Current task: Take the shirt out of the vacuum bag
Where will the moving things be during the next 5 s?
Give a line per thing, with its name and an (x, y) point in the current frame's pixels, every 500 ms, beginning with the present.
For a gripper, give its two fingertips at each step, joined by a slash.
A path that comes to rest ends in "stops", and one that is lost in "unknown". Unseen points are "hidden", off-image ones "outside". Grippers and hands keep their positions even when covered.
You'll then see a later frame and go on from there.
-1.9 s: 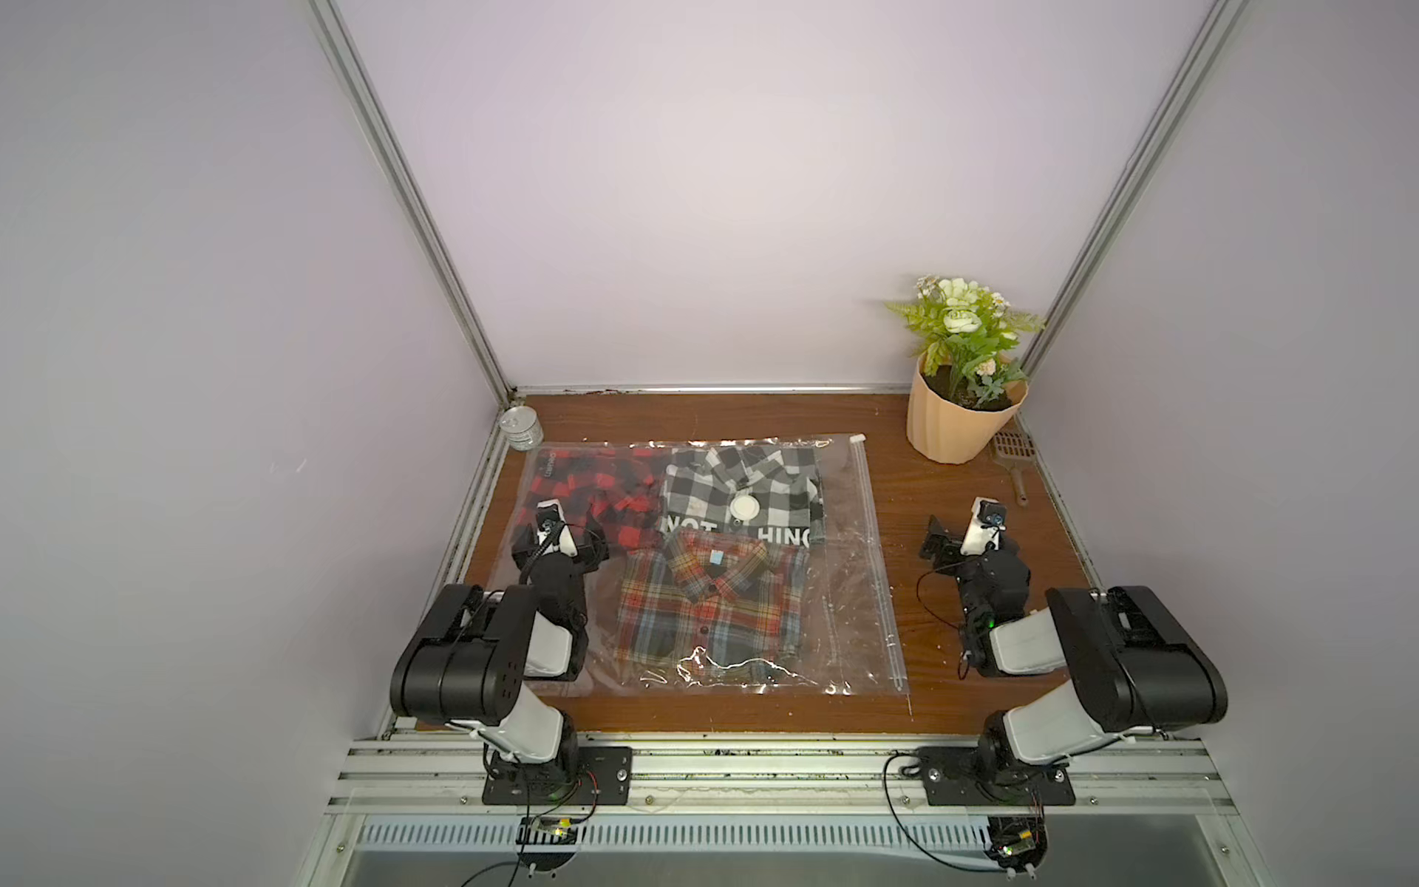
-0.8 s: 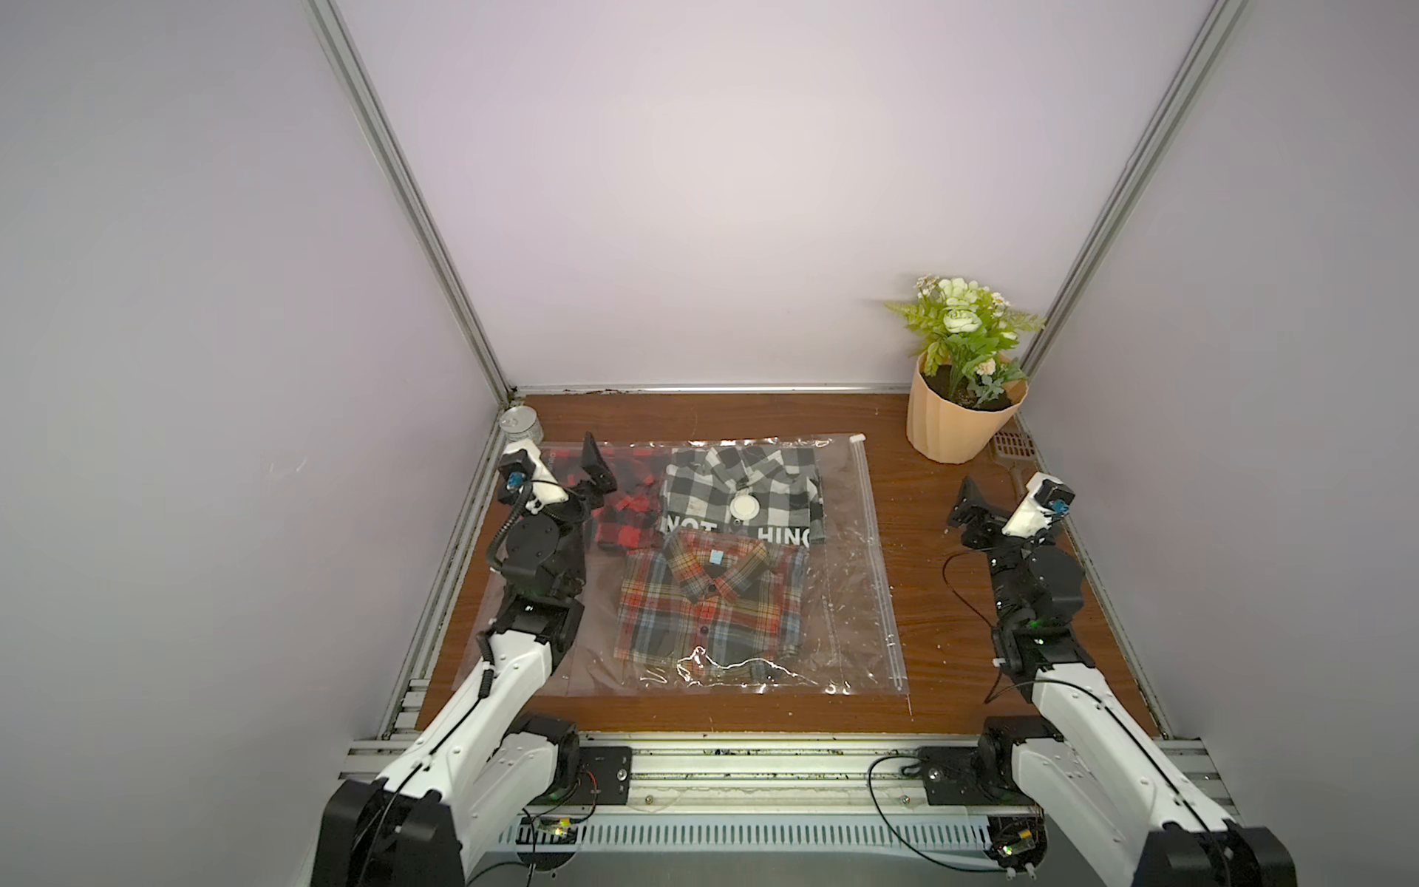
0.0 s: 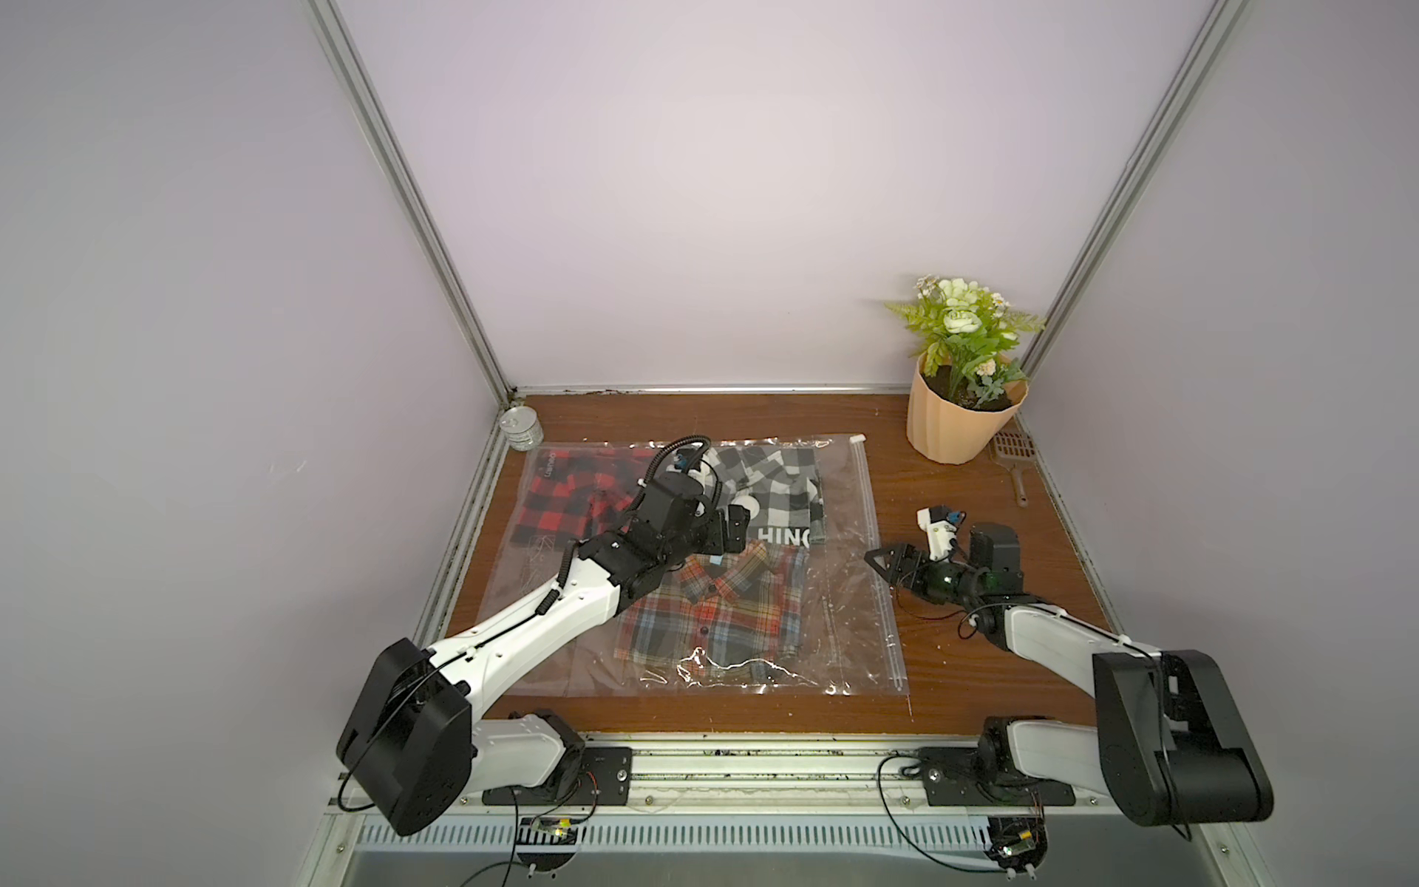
robot's left gripper: (698, 512)/(749, 515) (695, 548)/(745, 551) (687, 575)/(732, 578) (687, 574)/(732, 577) (687, 574)/(732, 577) (687, 574)/(731, 577) (686, 575)/(731, 577) (686, 575)/(731, 578) (686, 575)/(731, 578) (703, 546)/(748, 552) (750, 493)/(796, 505)
robot's right gripper: (865, 554)/(889, 566) (861, 564)/(880, 575) (863, 568)/(884, 580) (862, 568)/(883, 579) (859, 572)/(881, 583) (855, 567)/(877, 577) (851, 543)/(873, 552) (847, 519)/(871, 528) (838, 525)/(857, 531) (848, 554)/(864, 557) (852, 582)/(867, 585)

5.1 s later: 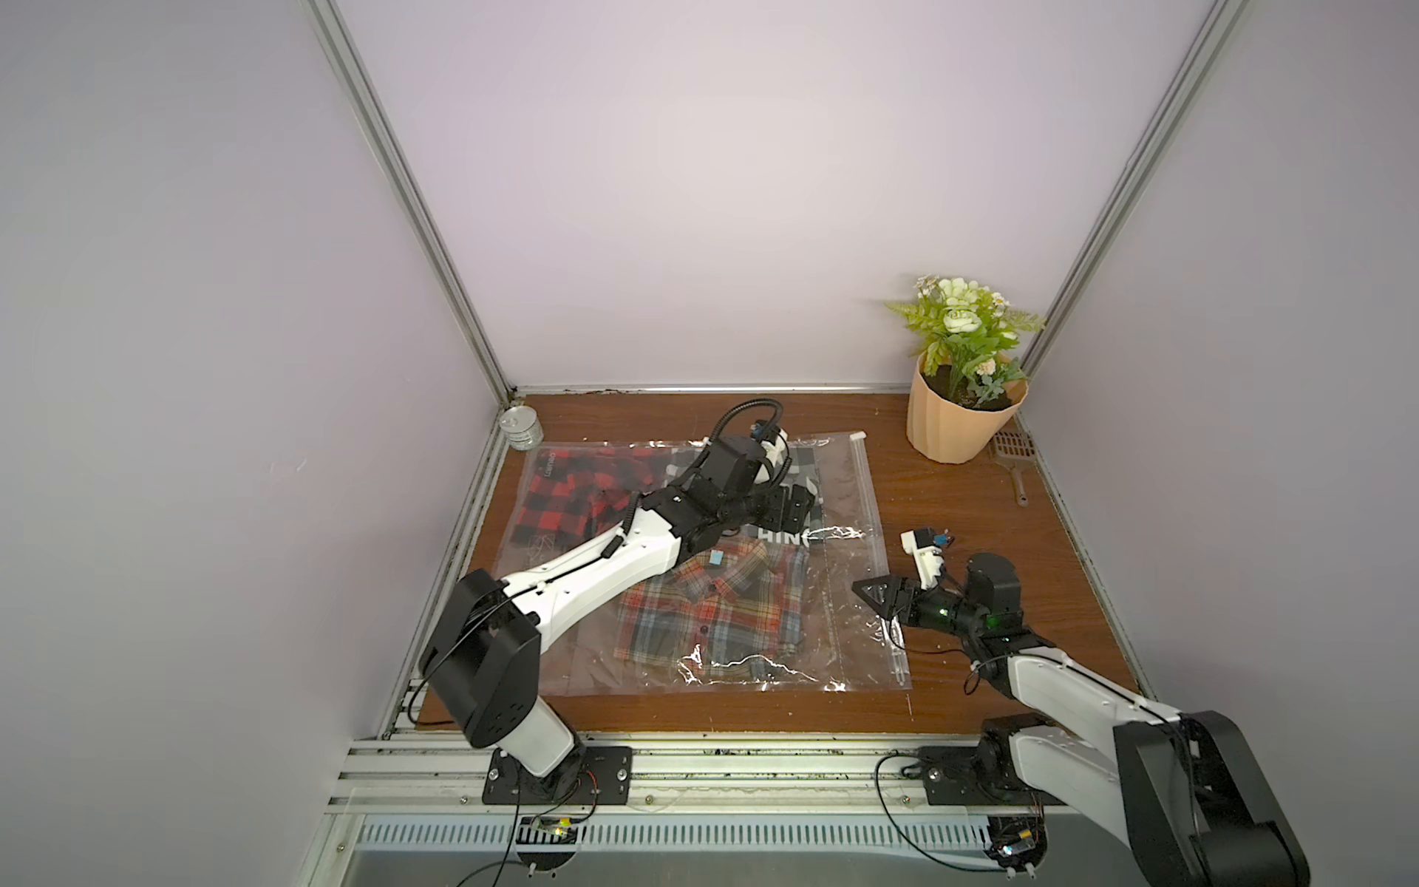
robot's left gripper: (768, 488)/(814, 502) (832, 482)/(878, 499) (845, 493)/(892, 512) (844, 478)/(892, 493) (843, 483)/(888, 500) (850, 478)/(890, 498) (844, 496)/(880, 519) (844, 491)/(872, 512) (851, 497)/(864, 508) (847, 500)/(863, 513) (844, 495)/(871, 518)
robot's right gripper: (852, 586)/(866, 589) (855, 589)/(863, 589) (858, 583)/(860, 582) (859, 580)/(861, 579) (857, 580)/(858, 580) (850, 586)/(852, 585) (843, 594)/(845, 593) (834, 596)/(835, 595) stops

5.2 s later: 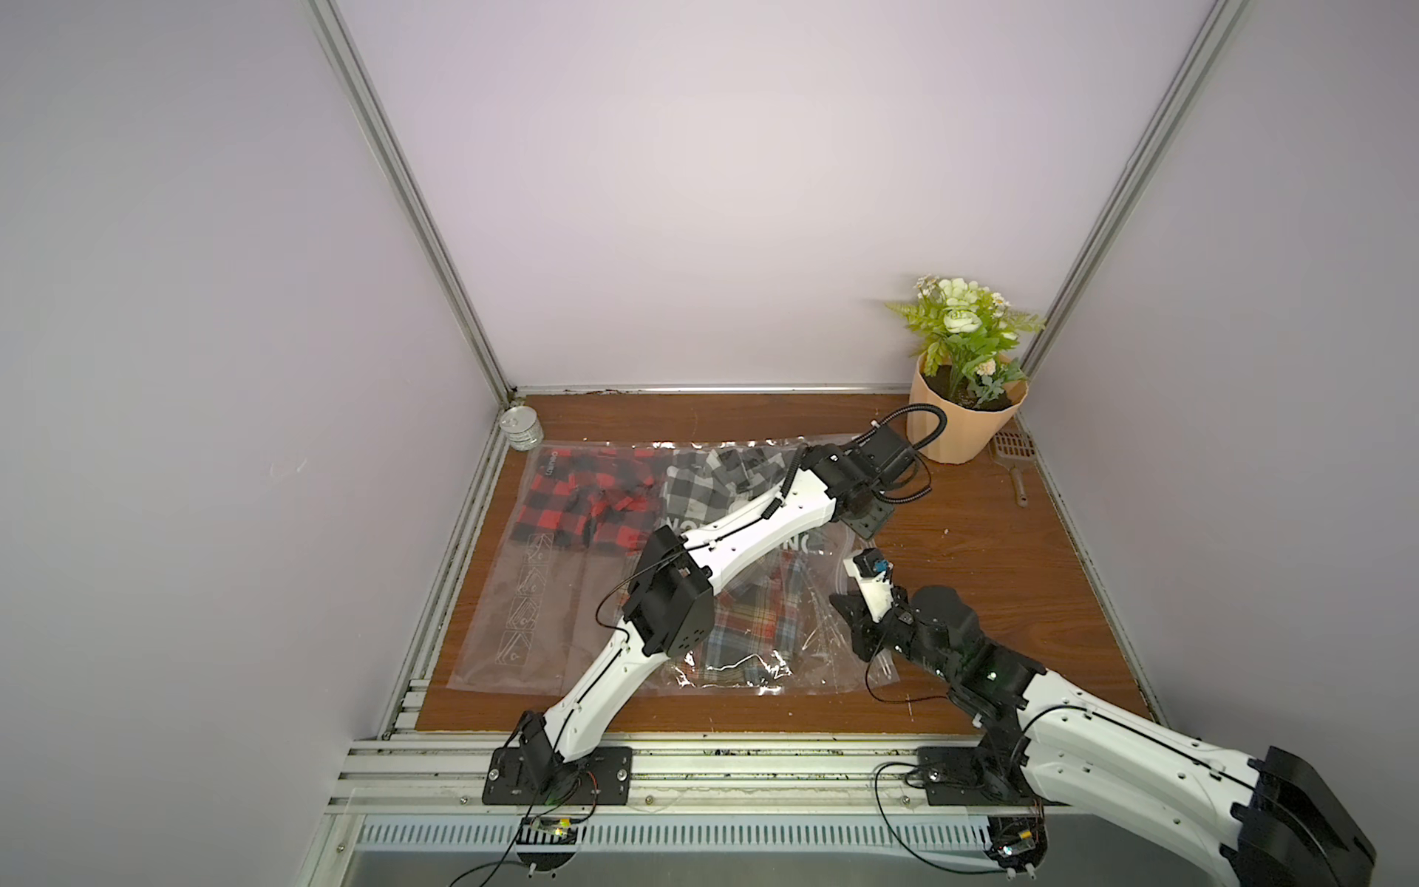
robot's left gripper: (846, 498)/(874, 521) (844, 497)/(864, 514) (841, 507)/(847, 512) (834, 503)/(834, 503) (834, 487)/(834, 487) (821, 492)/(821, 492) (817, 497)/(818, 497) (821, 495)/(821, 495) stops
robot's right gripper: (827, 602)/(829, 600) (822, 601)/(824, 599) (819, 602)/(821, 600) (809, 607)/(833, 582) (826, 598)/(860, 569) (851, 557)/(884, 553) (823, 527)/(849, 531) (809, 535)/(835, 542) (802, 540)/(828, 549) (798, 540)/(822, 549) (793, 537)/(813, 546)

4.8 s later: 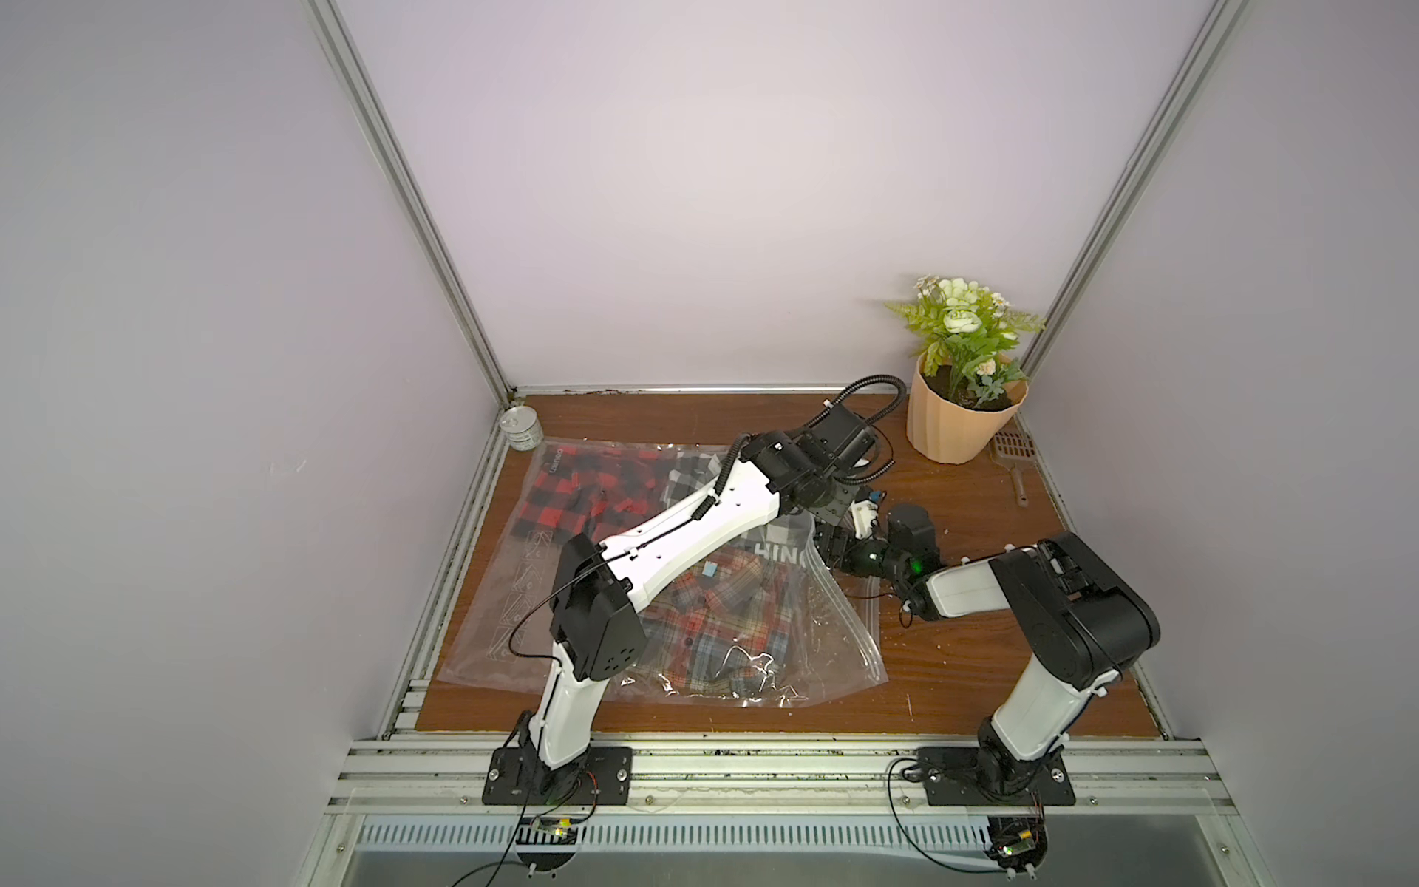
black and white checked shirt: (738, 508) (738, 508) (738, 508) (738, 508) (743, 508) (757, 510) (774, 512) (794, 514) (818, 519) (838, 519) (858, 519)
robot's left gripper: (829, 493)/(829, 493) (835, 492)/(836, 492) (836, 492)/(836, 492) (831, 492)/(831, 492) (815, 486)/(815, 486) (812, 484)/(812, 484) (806, 483)/(806, 484) stops
robot's right gripper: (795, 539)/(817, 548) (788, 532)/(807, 541) (785, 530)/(799, 537) (790, 537)/(794, 539) (796, 526)/(797, 527) (809, 533)/(810, 533) (823, 531)/(824, 531) (845, 531)/(847, 532) (874, 535)/(876, 535) (893, 533)/(895, 534) (913, 531)/(915, 533)

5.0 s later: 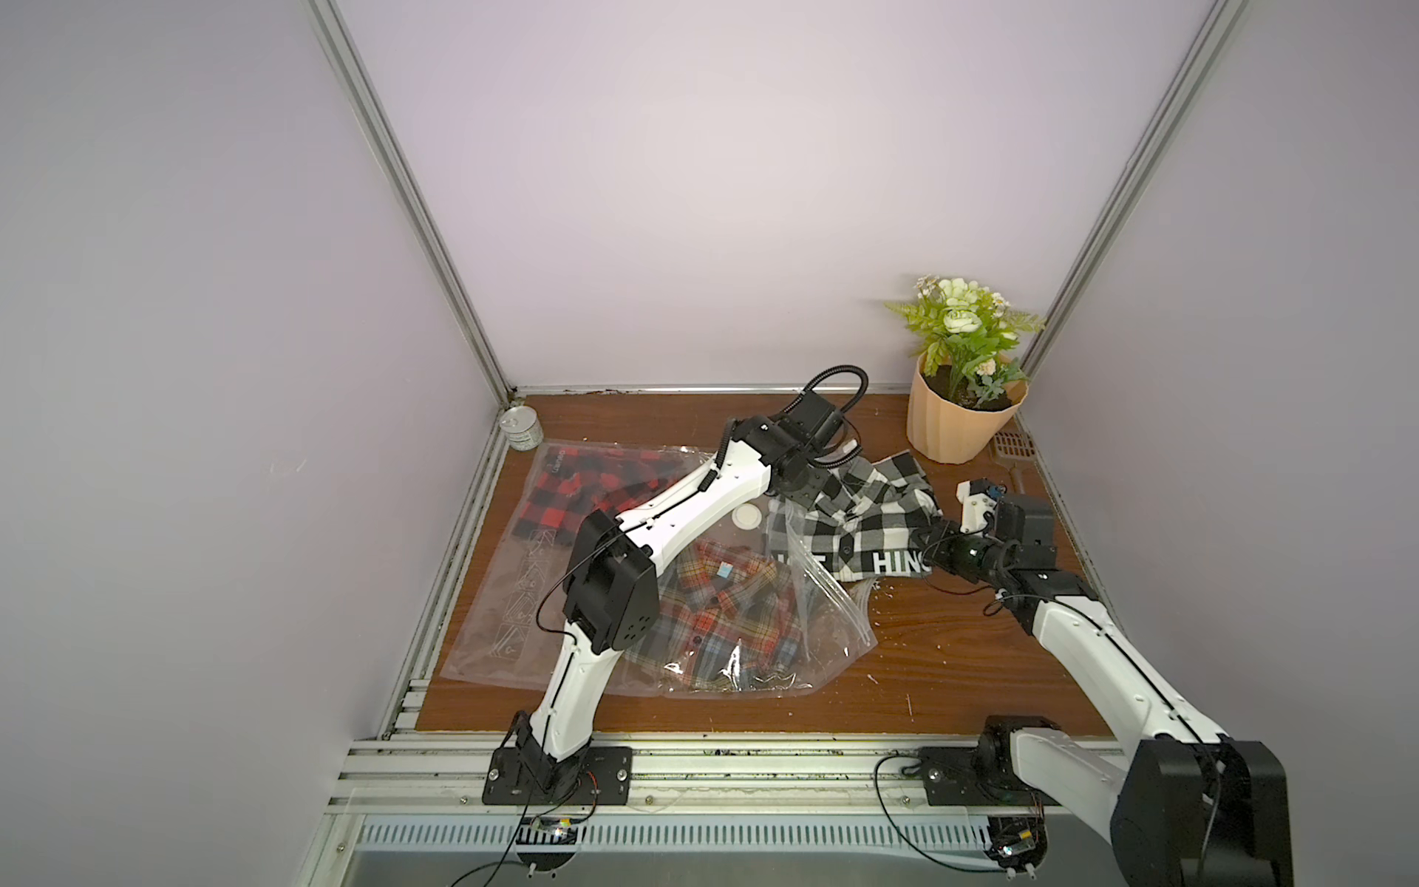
black and white checked shirt: (858, 519) (866, 521) (875, 523) (882, 526) (896, 530) (909, 534) (927, 537) (928, 535) (930, 533) (918, 528) (900, 519)
robot's left gripper: (797, 481)/(797, 481) (796, 481)/(796, 481) (793, 479)/(793, 479) (786, 482)/(787, 482) (778, 484)/(778, 484) (772, 485)/(773, 485) (760, 482)/(760, 482) (735, 461)/(735, 461) (705, 434)/(705, 434) (692, 426)/(693, 426) (693, 426)/(693, 426)
robot's right gripper: (913, 531)/(915, 533) (924, 538)/(926, 539) (940, 534)/(942, 536) (948, 539)/(950, 540) (964, 544)/(966, 546) (982, 544)/(984, 546) (1004, 543)/(1006, 545) (1014, 552)/(1016, 554) (1009, 554)/(1011, 556) (976, 546)/(978, 548) (952, 519)/(975, 538)

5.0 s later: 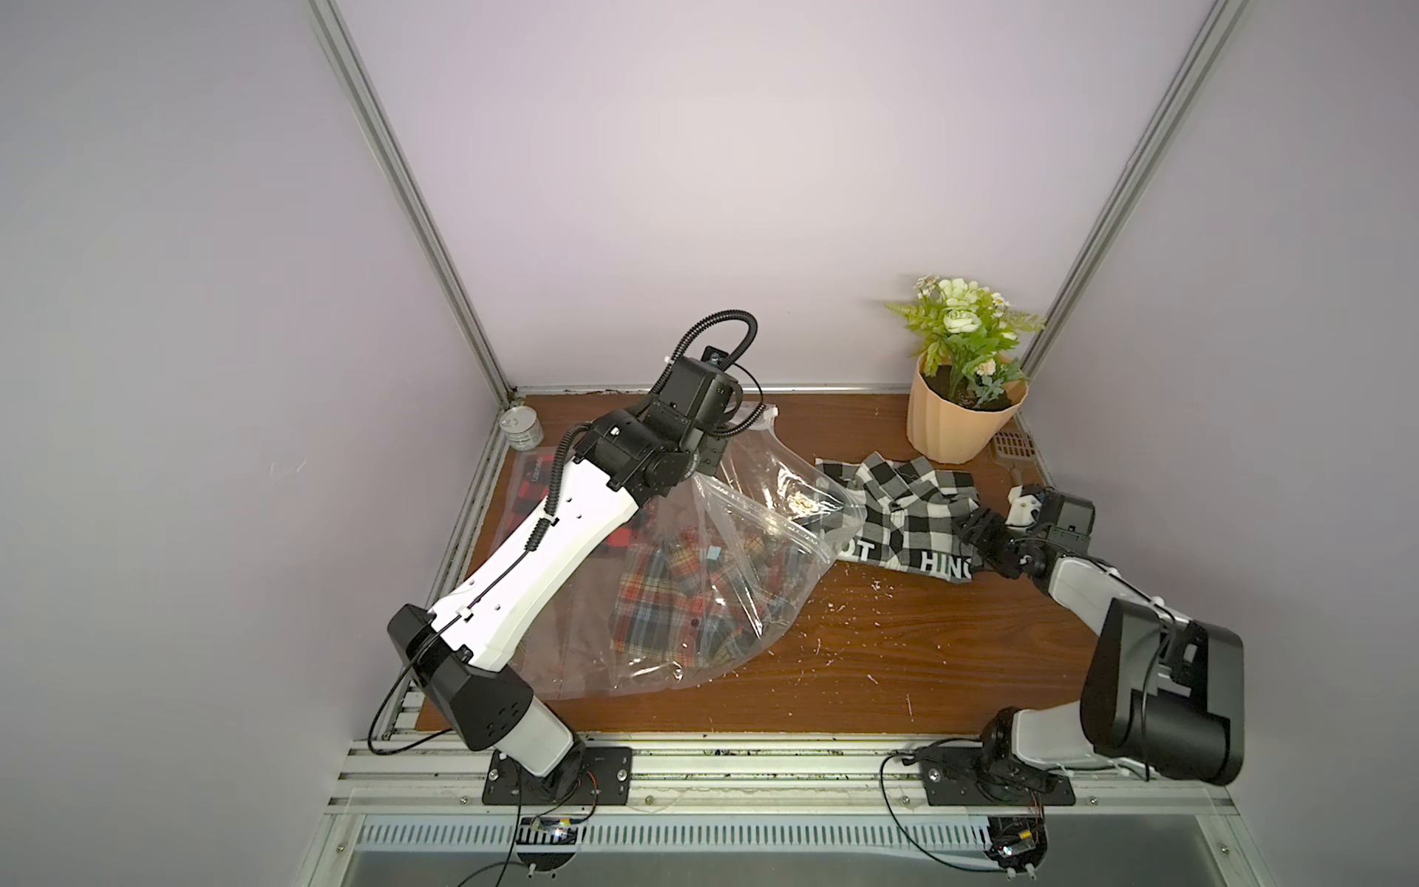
black and white checked shirt: (900, 519) (900, 519) (900, 519) (895, 515) (857, 489) (826, 466) (819, 456) (817, 451) (820, 450) (819, 449) (814, 435)
robot's left gripper: (693, 426)/(693, 426) (694, 416)/(695, 417) (692, 412)/(692, 412) (687, 410)/(687, 410) (674, 406)/(674, 406) stops
robot's right gripper: (952, 519)/(975, 538) (918, 491)/(953, 503) (893, 493)/(929, 500) (873, 512)/(908, 514) (841, 491)/(874, 489) (803, 454)/(834, 453) (801, 437)/(831, 440) (806, 446)/(838, 454) (820, 493)/(831, 496) (798, 501)/(804, 502) (778, 474)/(783, 475)

